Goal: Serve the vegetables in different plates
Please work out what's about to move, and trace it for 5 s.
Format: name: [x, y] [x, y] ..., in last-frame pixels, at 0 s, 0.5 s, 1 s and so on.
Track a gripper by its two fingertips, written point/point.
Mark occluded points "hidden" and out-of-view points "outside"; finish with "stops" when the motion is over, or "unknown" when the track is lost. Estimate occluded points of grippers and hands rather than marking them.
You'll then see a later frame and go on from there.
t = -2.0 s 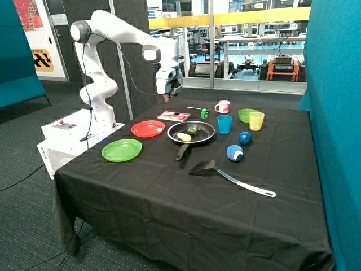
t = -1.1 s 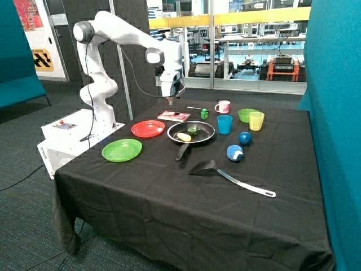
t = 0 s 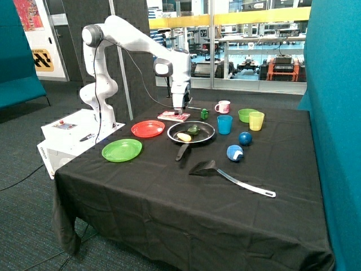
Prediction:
gripper: [182, 115]/[184, 110] [185, 120]/[187, 115] [189, 125]/[191, 119] [191, 128]/[193, 121] [192, 130]/[194, 124] [194, 132]/[195, 125] [194, 133]/[196, 127] [195, 133]/[196, 128] [194, 134]/[196, 128] [193, 133]/[195, 129] [192, 129]/[194, 125]

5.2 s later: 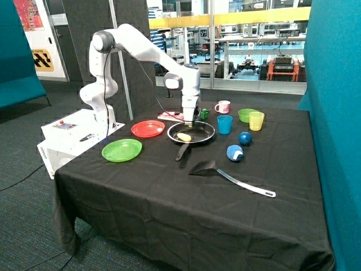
green bell pepper: [191, 123] [182, 119] [172, 118] [159, 122] [148, 127] [137, 133] [130, 138] [126, 142] [127, 144] [128, 146] [128, 147]
gripper: [191, 126]/[192, 122] [183, 121]/[185, 118] [170, 120]/[173, 117] [156, 124]/[161, 120] [144, 129]/[151, 126] [133, 135]/[140, 131] [125, 140]/[131, 136] [122, 144]/[129, 140] [122, 145]/[129, 141] [122, 145]/[130, 141] [125, 142]/[133, 137]

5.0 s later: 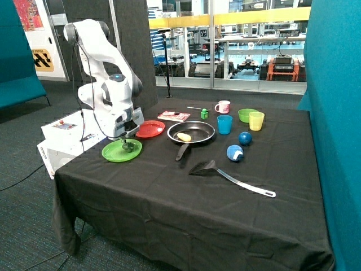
gripper: [125, 142]/[133, 137] [136, 134]/[145, 127] [150, 127]/[158, 121] [166, 120]/[170, 118] [173, 120]/[177, 118] [172, 124]/[181, 120] [174, 128]/[184, 123] [176, 130]/[185, 126] [179, 132]/[185, 128] [178, 134]/[184, 131] [179, 137]/[184, 134]

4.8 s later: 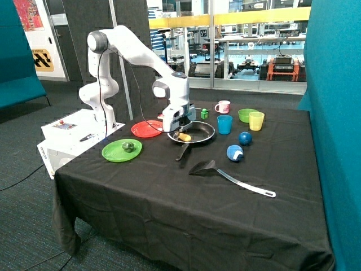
yellow toy corn: [184, 137] [184, 137] [184, 137] [184, 137] [185, 138] [185, 132] [184, 124] [178, 118] [171, 112] [162, 109] [154, 114]
gripper: [178, 136]/[184, 133] [179, 138]/[184, 135] [179, 140]/[184, 137] [180, 141]/[184, 138] [181, 141]/[184, 138] [180, 138]/[184, 136] [180, 128]/[183, 125] [177, 117]/[179, 115] [169, 112]/[171, 110] [160, 112]/[162, 110] [150, 117]/[153, 115]

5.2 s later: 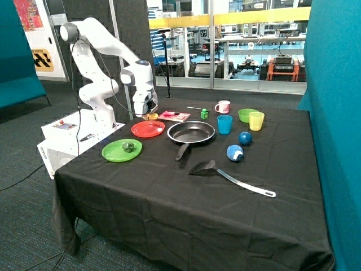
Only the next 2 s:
yellow toy corn: [150, 116] [148, 124] [147, 126] stops
gripper: [148, 120]/[150, 117] [145, 127]/[148, 124] [144, 130]/[147, 127] [145, 129]/[148, 127] [145, 129]/[149, 124]

